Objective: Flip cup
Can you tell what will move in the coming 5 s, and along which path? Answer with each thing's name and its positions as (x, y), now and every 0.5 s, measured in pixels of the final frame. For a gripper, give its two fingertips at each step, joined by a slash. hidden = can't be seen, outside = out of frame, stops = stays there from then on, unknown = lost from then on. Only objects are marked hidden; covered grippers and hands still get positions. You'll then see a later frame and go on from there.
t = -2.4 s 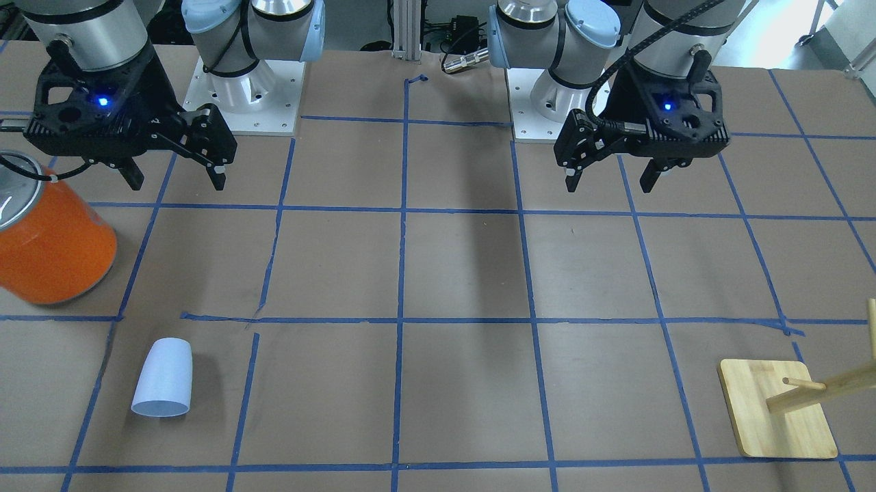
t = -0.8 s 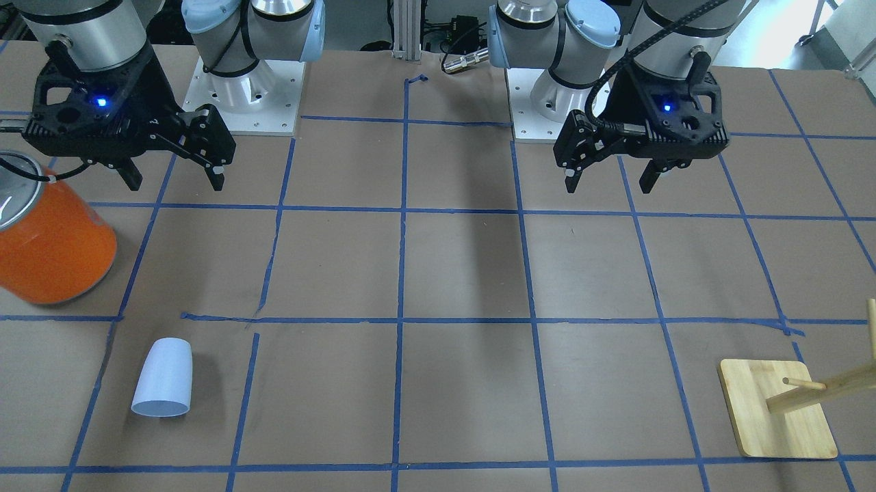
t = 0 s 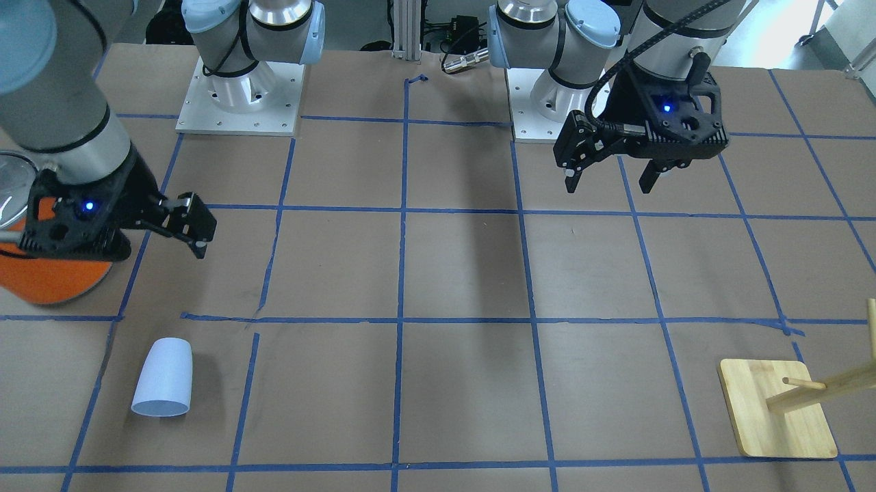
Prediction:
light blue cup: (164, 379) (164, 379) (164, 379) (165, 379) (168, 381) (171, 382) (269, 363) (367, 344) (415, 333) (418, 329) (421, 325)
robot's right gripper: (199, 253)/(127, 251) (170, 356)/(103, 357) (182, 382)/(122, 387) (194, 378)/(136, 385) (193, 381)/(143, 387) (202, 381)/(151, 392) (308, 354)/(263, 382) (405, 322)/(378, 360) (435, 313)/(430, 353) (431, 307)/(436, 346) (428, 306)/(431, 345)

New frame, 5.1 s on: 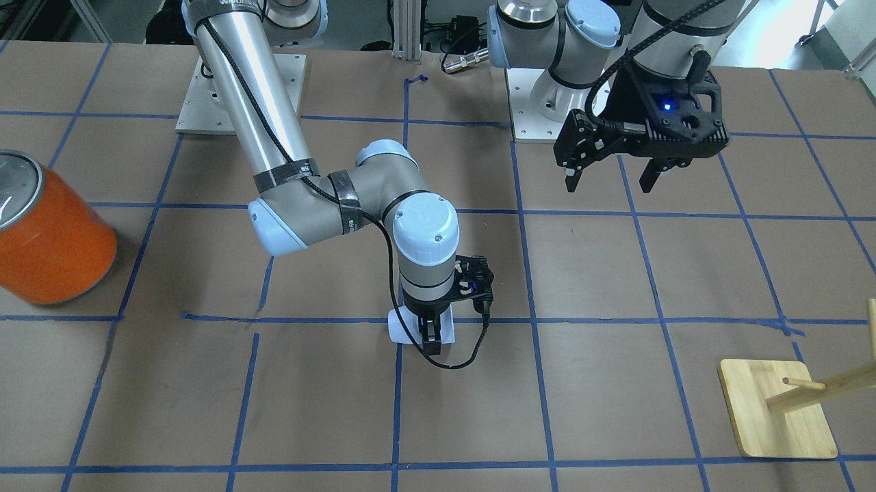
robot's left gripper: (639, 189)/(572, 189) (639, 189)/(572, 189) (640, 189)/(572, 189) (644, 189)/(576, 187) (606, 230)/(550, 220) (540, 278)/(503, 267) (504, 310)/(474, 301) (470, 321)/(441, 312) (453, 325)/(424, 317) (439, 328)/(416, 322) (428, 328)/(419, 325)
robot's right gripper: (427, 304)/(430, 344) (425, 289)/(429, 336) (397, 273)/(390, 324) (309, 227)/(270, 277) (239, 187)/(170, 220) (233, 180)/(156, 186) (234, 174)/(160, 171) (237, 180)/(161, 178) (233, 189)/(156, 186) stops

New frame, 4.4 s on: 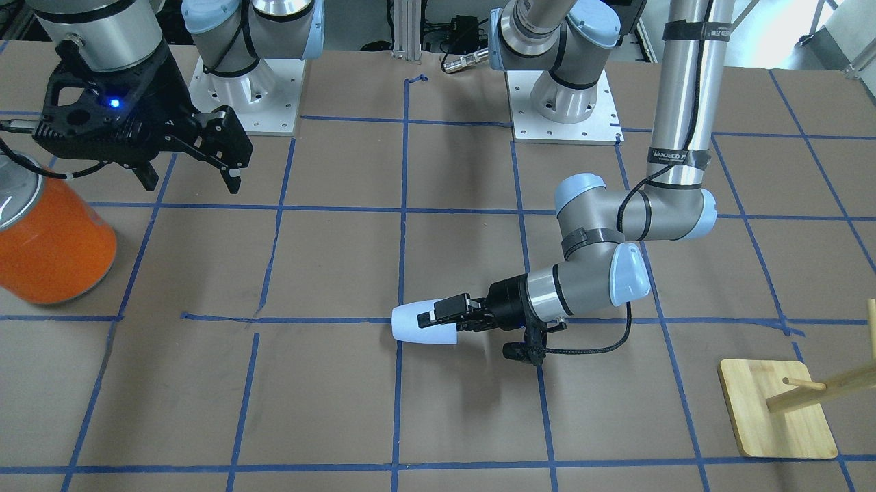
light blue cup: (424, 323) (431, 329) (437, 335) (459, 345) (533, 365) (589, 381) (606, 391) (622, 401) (626, 400) stops
robot's left gripper: (442, 328)/(418, 321) (430, 328)/(418, 325) (427, 329)/(425, 329) (445, 349)/(443, 349) (509, 368)/(506, 369) (584, 392)/(580, 392) (622, 423)/(618, 423) (614, 414)/(610, 415) (617, 409)/(614, 409) (621, 408)/(609, 409) (647, 398)/(597, 402)

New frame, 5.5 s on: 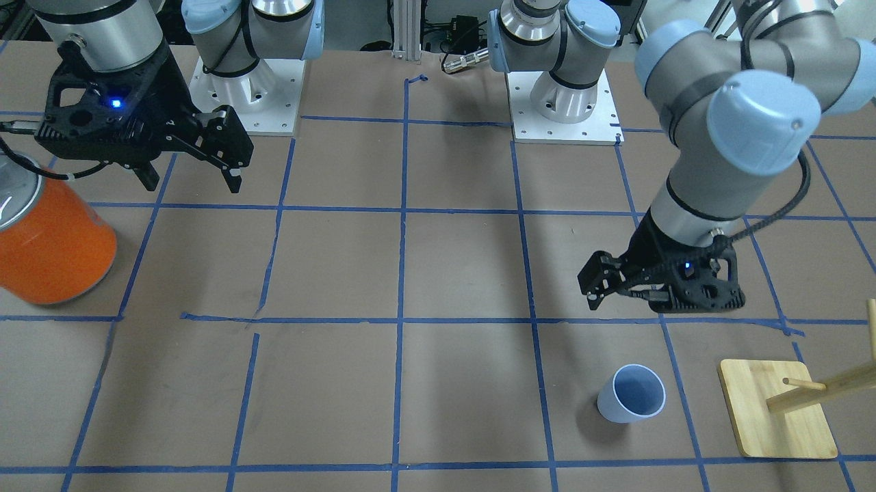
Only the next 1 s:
robot's left gripper: (655, 308)/(592, 310) (634, 227)/(567, 224) (623, 178)/(553, 169)

